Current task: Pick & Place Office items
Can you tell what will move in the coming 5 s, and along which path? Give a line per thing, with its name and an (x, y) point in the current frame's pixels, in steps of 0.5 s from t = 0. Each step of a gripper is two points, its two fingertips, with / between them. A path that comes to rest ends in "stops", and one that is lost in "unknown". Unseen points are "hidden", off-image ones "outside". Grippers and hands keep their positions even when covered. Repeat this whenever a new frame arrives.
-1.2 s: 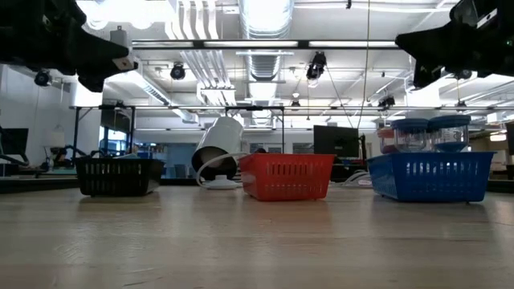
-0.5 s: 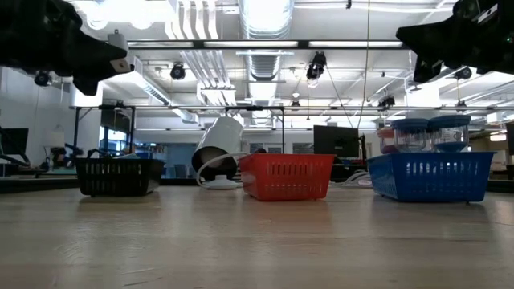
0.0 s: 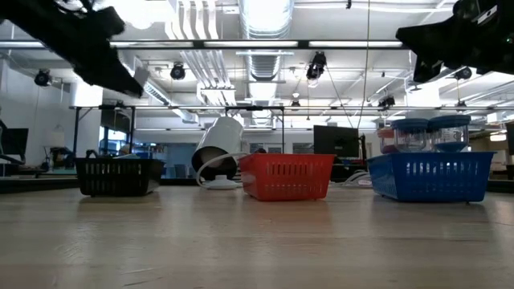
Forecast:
small white office item: (138, 82) (145, 139) (137, 158) hidden hidden hidden hidden hidden hidden hidden hidden
robot's left gripper: (140, 92)/(141, 90) (141, 148)/(143, 150) (133, 168)/(134, 170) (134, 164)/(137, 168) (156, 108)/(153, 104) (144, 78)/(144, 78) (132, 69)/(132, 69) (126, 65)/(126, 65) stops
robot's right gripper: (397, 33)/(396, 34) (394, 39)/(394, 40) (394, 39)/(394, 39) (394, 39)/(394, 39) (394, 40)/(393, 40) (390, 49)/(390, 49) (389, 50)/(389, 50) (392, 45)/(392, 45) stops

